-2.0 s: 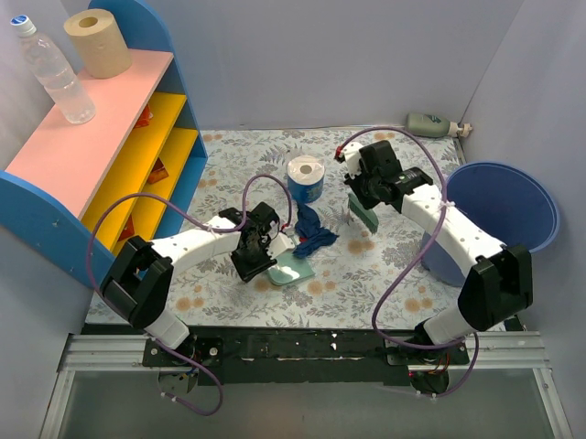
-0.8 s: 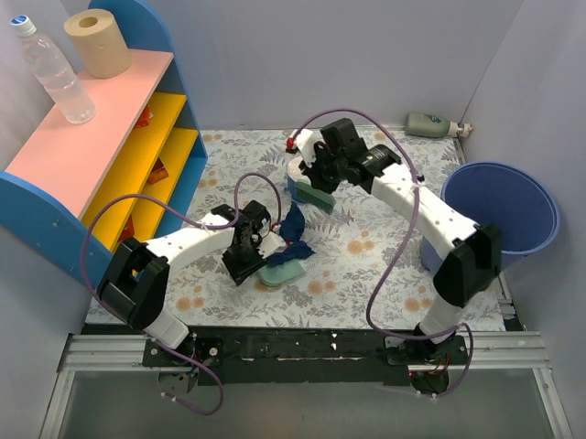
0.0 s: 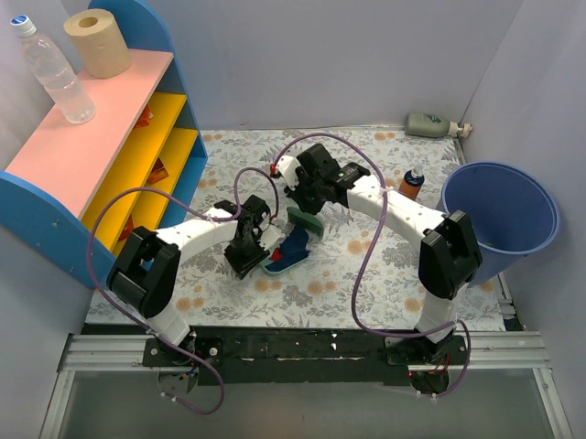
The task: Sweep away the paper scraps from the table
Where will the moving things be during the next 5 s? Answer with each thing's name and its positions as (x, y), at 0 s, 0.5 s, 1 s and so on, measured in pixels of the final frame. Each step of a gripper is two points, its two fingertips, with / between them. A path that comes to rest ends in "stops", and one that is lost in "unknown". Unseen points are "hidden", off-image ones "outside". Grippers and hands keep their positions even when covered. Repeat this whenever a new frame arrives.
green dustpan: (278, 257) (285, 258) (288, 251) (289, 249) (289, 248) (289, 246) (312, 217) (335, 189) (358, 176) (392, 158) (421, 154)
green hand brush: (307, 216) (300, 209) (298, 208) (305, 195) (317, 183) (384, 169) (419, 130) (452, 92) (454, 70) (455, 67) (450, 60)
dark blue paper scrap: (292, 248) (298, 247) (301, 242) (302, 238) (302, 236) (302, 234) (324, 204) (346, 177) (369, 167) (403, 155) (428, 161)
red paper scrap: (277, 254) (284, 253) (287, 250) (287, 247) (287, 245) (287, 243) (308, 214) (330, 188) (351, 178) (384, 166) hidden
robot's left gripper: (238, 272)/(242, 278) (250, 272)/(254, 278) (254, 265)/(258, 271) (253, 264)/(257, 271) (254, 260)/(258, 267) (253, 259)/(256, 265) (269, 234)/(273, 241) (297, 209)/(301, 216) (320, 196)/(324, 203) (352, 182)/(355, 190) (374, 173)/(376, 182)
robot's right gripper: (302, 208)/(303, 207) (298, 201)/(300, 199) (294, 197)/(296, 195) (304, 190)/(305, 188) (316, 173)/(318, 172) (382, 164)/(384, 163) (444, 103)/(447, 102) (457, 86)/(460, 85) (460, 65)/(463, 65) (463, 63)/(466, 63) (461, 50)/(464, 50)

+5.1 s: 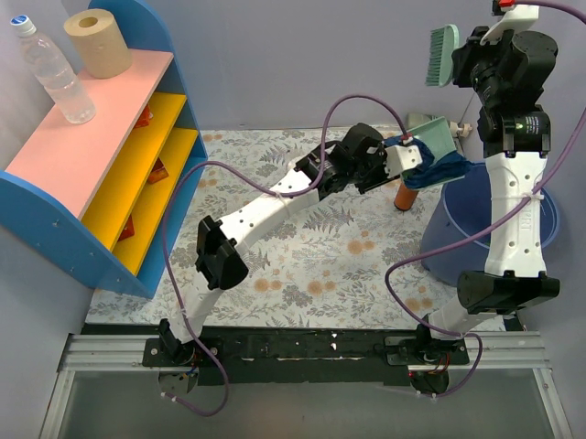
green dustpan: (428, 154) (450, 146) (464, 148) (476, 180) (482, 171) (403, 172) (322, 173) (288, 221) (280, 252) (282, 244) (282, 238)
green hand brush: (448, 58) (447, 58) (442, 61) (441, 63) (450, 61) (431, 79) (411, 97) (378, 164) (359, 211) (362, 223) (365, 231)
dark blue paper scrap: (434, 164) (452, 156) (458, 158) hidden hidden hidden hidden hidden hidden hidden hidden
robot's left gripper: (378, 172)/(381, 181) (401, 160)/(404, 169) (425, 140)/(426, 149) (446, 152)/(443, 159) (455, 142)/(454, 149) (417, 123)/(417, 131) (290, 155)/(294, 164) (233, 266)/(237, 273) (243, 269)/(247, 275) (245, 262)/(250, 268) (244, 253)/(249, 258)
robot's right gripper: (458, 51)/(461, 51) (457, 51)/(460, 51) (453, 54)/(456, 54) (453, 57)/(456, 57) (462, 56)/(465, 56) (480, 27)/(484, 27) (449, 58)/(452, 57) (350, 209)/(351, 207) (360, 198)/(361, 196) (363, 207)/(364, 205) (366, 210)/(366, 208)

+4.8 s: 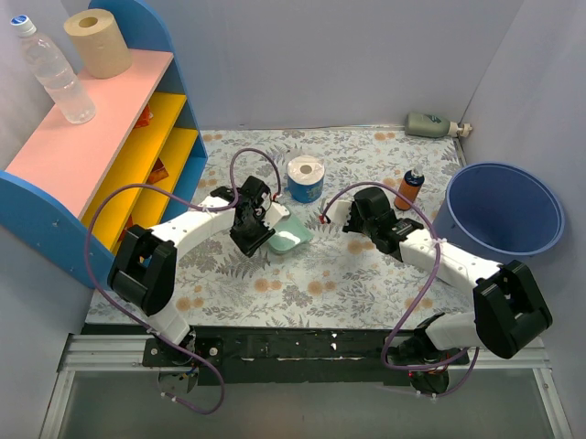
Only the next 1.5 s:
robot's left gripper: (247, 250)/(251, 256) (243, 254)/(247, 260) (235, 241)/(254, 263) (243, 181)/(271, 200)
robot's right gripper: (364, 212)/(365, 210) (366, 211)/(367, 209) (354, 242)/(362, 212) (346, 178)/(375, 158)

